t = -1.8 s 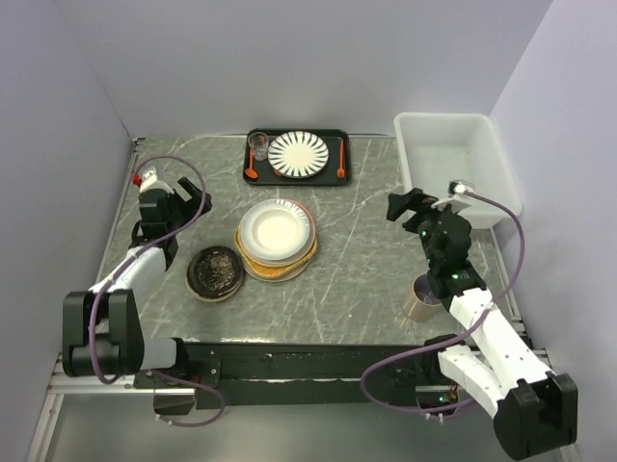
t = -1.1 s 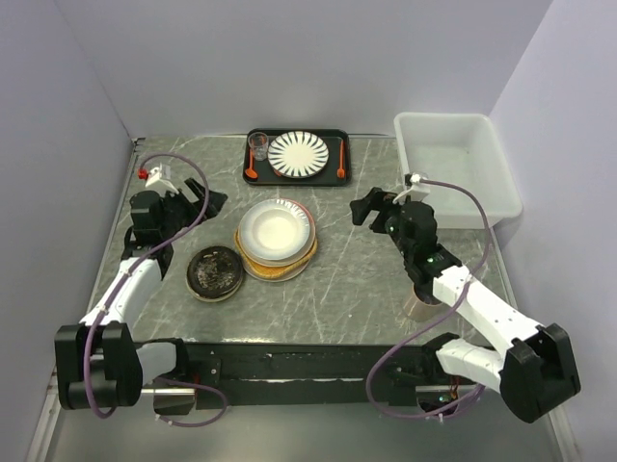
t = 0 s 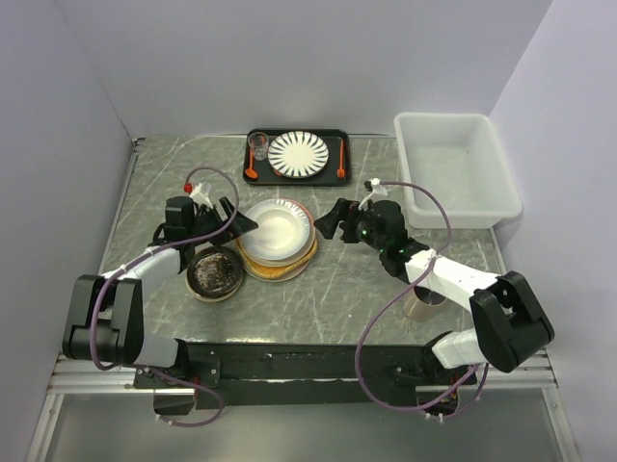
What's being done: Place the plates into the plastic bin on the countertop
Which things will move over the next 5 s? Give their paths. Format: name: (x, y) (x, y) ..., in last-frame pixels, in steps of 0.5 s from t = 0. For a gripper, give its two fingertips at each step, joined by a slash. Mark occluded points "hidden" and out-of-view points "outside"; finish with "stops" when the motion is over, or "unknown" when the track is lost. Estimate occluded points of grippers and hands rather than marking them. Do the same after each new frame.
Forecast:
white fluted deep plate: (275, 229) (276, 229) (278, 230) (277, 230) (280, 228) (284, 228) (285, 232) (284, 237) (286, 238) (309, 205) (341, 155)
robot's left gripper: (240, 234)/(256, 224) (250, 235)/(261, 229) (261, 232)/(262, 232) (257, 233)/(259, 233) (260, 228)/(261, 227) (266, 229)/(267, 228) (267, 229)/(268, 229) (259, 229)/(274, 226) (252, 225)/(270, 221) (247, 220)/(265, 218) (253, 229)/(270, 226)
robot's right gripper: (315, 222)/(339, 224) (312, 222)/(335, 224) (309, 224)/(331, 225) (307, 226)/(328, 226) (302, 229)/(321, 228) (299, 233)/(305, 233) (302, 232)/(304, 232) (302, 239)/(304, 239) (303, 239)/(305, 239) (332, 216)/(334, 217) (358, 163)/(360, 164)

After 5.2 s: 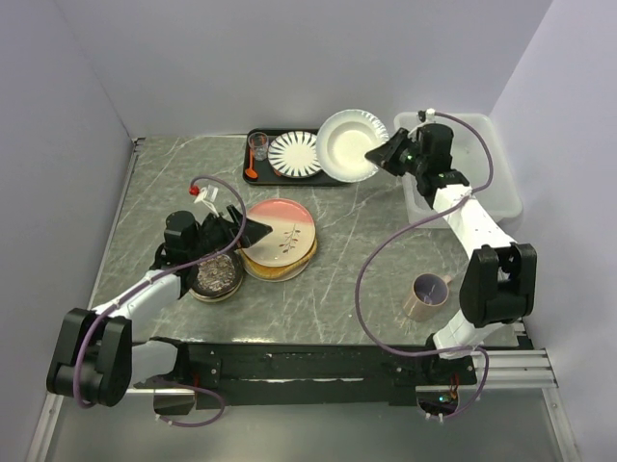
white fluted deep plate: (352, 145) (387, 145) (418, 140) (441, 144) (442, 152) (442, 159) (439, 169) (438, 173) stops
robot's left gripper: (254, 230)/(270, 227) (259, 233)/(273, 230) (261, 235)/(274, 232) (261, 238)/(275, 234) (261, 238)/(275, 234) stops
robot's right gripper: (368, 155)/(370, 156) (400, 158)/(402, 161) (428, 154)/(429, 158) (454, 158)/(455, 162) (454, 160)/(455, 163) (449, 173)/(450, 177) (447, 183)/(449, 186) (446, 180)/(447, 183) (443, 185)/(445, 188) (442, 185)/(445, 188) (439, 174)/(446, 184)

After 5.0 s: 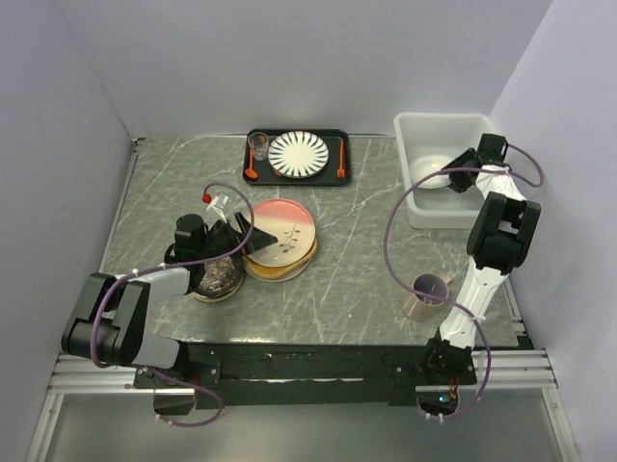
robot's left gripper: (263, 243)/(276, 238) (262, 243)/(276, 239) (262, 242)/(275, 239) (262, 243)/(275, 239) (261, 244)/(275, 240) (244, 238)/(264, 232) (223, 230)/(248, 219) (226, 235)/(251, 224) (235, 235)/(260, 225) (241, 235)/(264, 226) (243, 233)/(266, 224)
robot's right gripper: (439, 173)/(446, 184) (438, 174)/(452, 193) (443, 178)/(461, 200) (447, 146)/(467, 168) (412, 141)/(435, 159) (348, 148)/(374, 159) (319, 180)/(345, 188) (314, 193)/(339, 201) (313, 196)/(337, 204) (313, 202)/(336, 210) (307, 211)/(328, 218)

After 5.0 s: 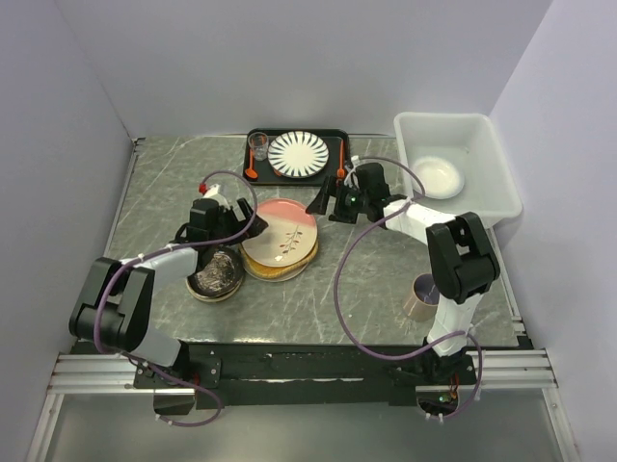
robot's right gripper: (307, 211)/(328, 218) (303, 220)/(322, 227) (306, 223)/(315, 228) (310, 226)/(312, 227) (312, 222)/(314, 222) (320, 224)/(322, 224) (315, 223)/(325, 229) (314, 227)/(324, 233) (312, 227)/(319, 233) (314, 225)/(315, 227) (314, 225)/(316, 226)

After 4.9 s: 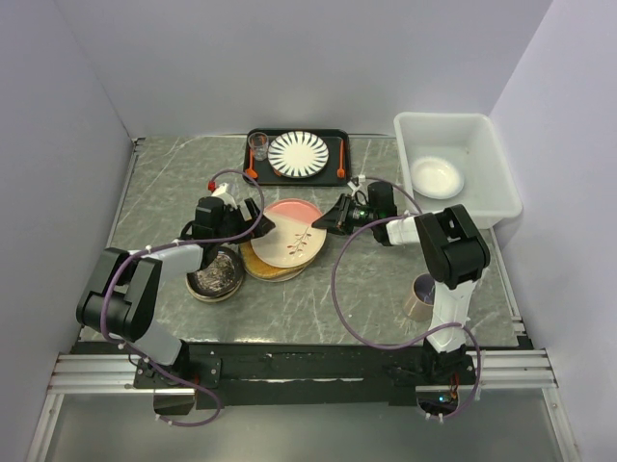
pink and cream plate: (289, 233) (292, 232) (299, 223) (305, 213) (331, 192) (365, 175) (391, 168) (411, 162) (431, 161) (443, 162) (446, 164)
robot's left gripper: (250, 231)/(273, 224) (248, 232)/(272, 225) (247, 222)/(270, 216) (246, 223)/(269, 217) (245, 217)/(269, 213) (248, 219)/(271, 216) (250, 221)/(272, 218) (251, 221)/(273, 218) stops
robot's right gripper: (314, 225)/(316, 226) (317, 223)/(319, 224) (320, 218)/(322, 219) (327, 205)/(329, 206) (360, 184)/(362, 185) (390, 175)/(392, 177) (418, 172)/(420, 174) (434, 169)/(434, 171) (457, 171)/(457, 174) (463, 174)/(463, 177) (466, 176)/(466, 179)

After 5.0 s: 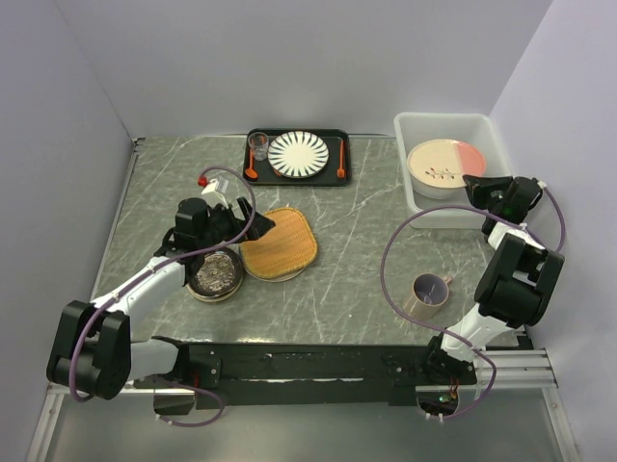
pink and cream plate: (446, 164) (448, 168) (444, 170) (444, 171) (443, 172) (443, 176) stops
robot's left gripper: (252, 226)/(274, 223) (253, 226)/(274, 223) (253, 227)/(274, 224) (253, 227)/(275, 224) (253, 227)/(274, 224) (253, 227)/(274, 224) (253, 226)/(274, 224) (253, 226)/(275, 223) (251, 230)/(273, 226) (245, 232)/(269, 225) (237, 236)/(262, 227)
robot's right gripper: (466, 176)/(466, 179) (468, 180)/(468, 183) (461, 179)/(462, 182) (460, 179)/(460, 182) (457, 175)/(459, 184) (452, 177)/(461, 199) (458, 172)/(474, 195) (457, 164)/(476, 187) (433, 131)/(457, 152) (377, 138)/(405, 152) (330, 171)/(357, 178)

